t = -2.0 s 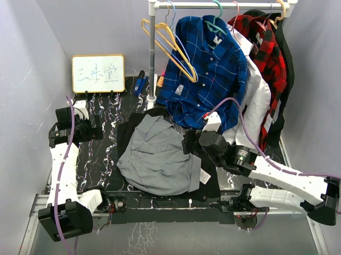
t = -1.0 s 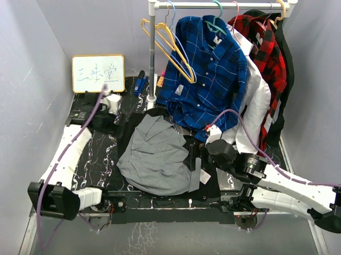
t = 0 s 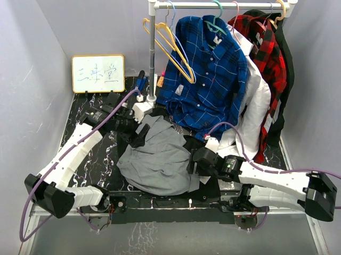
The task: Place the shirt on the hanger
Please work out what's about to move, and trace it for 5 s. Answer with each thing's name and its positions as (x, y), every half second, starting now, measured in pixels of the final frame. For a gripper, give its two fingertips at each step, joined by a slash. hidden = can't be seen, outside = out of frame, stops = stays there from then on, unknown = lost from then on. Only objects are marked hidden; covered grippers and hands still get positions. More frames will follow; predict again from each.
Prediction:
grey shirt: (158, 158) (156, 156) (151, 145) (149, 142) (149, 143) (150, 143) (149, 139) (144, 122) (134, 101) (124, 116) (132, 137)
light blue wire hanger: (174, 47) (174, 47) (173, 47) (172, 44) (170, 42) (169, 41) (173, 43) (177, 43) stops
robot's left gripper: (135, 134)/(144, 144) (122, 136)/(134, 146) (105, 112)/(120, 118) (125, 128)/(139, 138) (140, 126)/(153, 140) (150, 143)/(155, 151) (140, 134)/(140, 134) (117, 104)/(117, 104) (96, 59)/(96, 59) (97, 60)/(97, 60) (123, 130)/(123, 130)
robot's right gripper: (188, 169)/(200, 170) (183, 163)/(183, 163) (145, 113)/(145, 113) (148, 104)/(148, 104) (154, 106)/(154, 106) (156, 108)/(156, 108) (161, 110)/(161, 110) (156, 103)/(156, 103) (157, 46)/(157, 46) (154, 74)/(154, 74) (156, 152)/(156, 152)

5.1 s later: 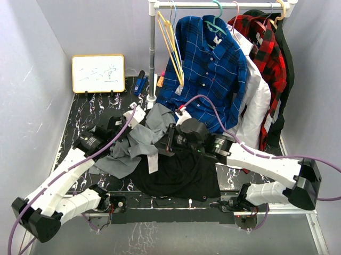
grey shirt: (134, 142) (132, 138) (130, 138) stops
robot's left gripper: (123, 125)/(123, 125) (117, 115)/(117, 115) (116, 112)/(116, 112) (116, 111)/(116, 111) (107, 100)/(123, 105) (104, 96)/(122, 101) (105, 97)/(122, 103) (105, 98)/(123, 103) (106, 98)/(123, 104) (111, 104)/(128, 110) (125, 116)/(141, 126)
robot's right gripper: (155, 146)/(155, 146) (159, 121)/(159, 121) (147, 118)/(161, 123) (166, 127)/(180, 127) (180, 67)/(192, 68) (175, 68)/(186, 69) (176, 64)/(187, 65) (174, 63)/(184, 65) (170, 60)/(179, 61) (172, 57)/(172, 57) (175, 55)/(175, 55)

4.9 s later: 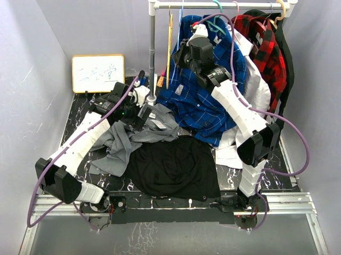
light blue wire hanger: (178, 43) (181, 40) (186, 39) (211, 74) (202, 140) (185, 139) (175, 133) (165, 132) (157, 129) (151, 125) (145, 124)
robot's left gripper: (127, 115)/(143, 125) (130, 114)/(141, 121) (139, 122)/(139, 122) (135, 118)/(135, 118) (132, 117)/(132, 117) (132, 117)/(132, 117) (130, 118)/(130, 118) (129, 115)/(129, 115) (128, 115)/(128, 115) (129, 121)/(129, 121) (130, 122)/(130, 122)
robot's right gripper: (174, 56)/(174, 56) (177, 54)/(177, 54) (181, 48)/(181, 48) (213, 84)/(213, 84) (218, 166)/(218, 166) (197, 153)/(197, 153) (186, 143)/(186, 143) (175, 140)/(175, 140) (165, 138)/(165, 138) (159, 132)/(159, 132) (154, 133)/(154, 133)

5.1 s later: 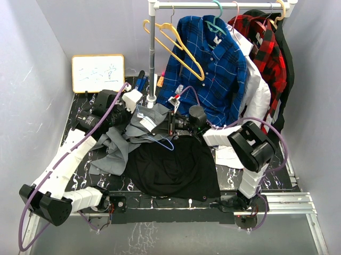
grey shirt: (128, 135) (127, 136) (126, 136) (125, 136) (125, 136) (124, 137) (124, 139) stops
light blue wire hanger: (144, 124) (142, 124) (143, 123) (144, 123) (144, 124) (144, 126) (145, 124) (147, 120) (150, 122) (152, 124) (151, 127)
robot's left gripper: (131, 122)/(131, 122) (124, 115)/(136, 125) (104, 93)/(111, 102) (124, 104)/(125, 112) (127, 106)/(127, 113) (132, 116)/(132, 116) (130, 117)/(130, 117) (127, 120)/(127, 120) (127, 122)/(127, 122) (127, 124)/(127, 124) (127, 127)/(127, 127)
robot's right gripper: (152, 131)/(152, 131) (149, 130)/(149, 130) (150, 130)/(150, 130) (152, 130)/(152, 130) (153, 129)/(153, 129) (153, 129)/(153, 129) (154, 127)/(156, 126) (179, 131)/(187, 122) (187, 141)/(191, 145) (185, 132)/(194, 126) (201, 128)/(218, 118)

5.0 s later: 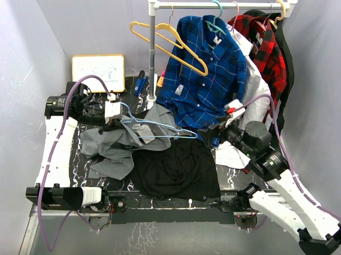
light blue wire hanger: (151, 127) (151, 132) (151, 132) (151, 132) (150, 131) (148, 130) (147, 133) (143, 131) (139, 131) (140, 133) (145, 137)
robot's left gripper: (127, 127)/(127, 127) (127, 130)/(127, 131) (127, 131)/(127, 131) (127, 131)/(127, 131) (127, 130)/(127, 130) (126, 129)/(126, 129) (127, 128)/(127, 128) (124, 125)/(124, 125) (129, 122)/(129, 130) (129, 126)/(129, 127) (133, 132)/(133, 132)
robot's right gripper: (198, 130)/(214, 119) (183, 125)/(195, 109) (172, 132)/(177, 118) (163, 140)/(165, 130) (161, 135)/(161, 135) (159, 135)/(159, 135) (158, 139)/(158, 139) (152, 138)/(152, 138) (147, 137)/(147, 137) (148, 140)/(148, 140) (168, 126)/(174, 115)

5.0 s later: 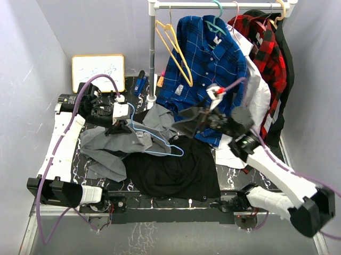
light blue wire hanger: (145, 138) (146, 138) (147, 135) (145, 133) (144, 131) (144, 128) (143, 132) (143, 124) (142, 119) (138, 117) (137, 112)
robot's left gripper: (133, 132)/(133, 132) (133, 132)/(133, 133) (134, 130)/(134, 130) (133, 128)/(133, 128) (133, 127)/(133, 127) (133, 127)/(133, 127) (130, 127)/(130, 127) (130, 119)/(130, 119) (127, 113)/(127, 113) (123, 116)/(123, 116) (120, 104)/(120, 104)
robot's right gripper: (173, 124)/(179, 113) (196, 140)/(203, 141) (172, 156)/(181, 151) (167, 151)/(176, 147) (165, 146)/(169, 145) (169, 136)/(169, 136) (178, 126)/(178, 126) (178, 125)/(178, 125) (178, 125)/(178, 125) (179, 119)/(179, 119) (178, 116)/(178, 116)

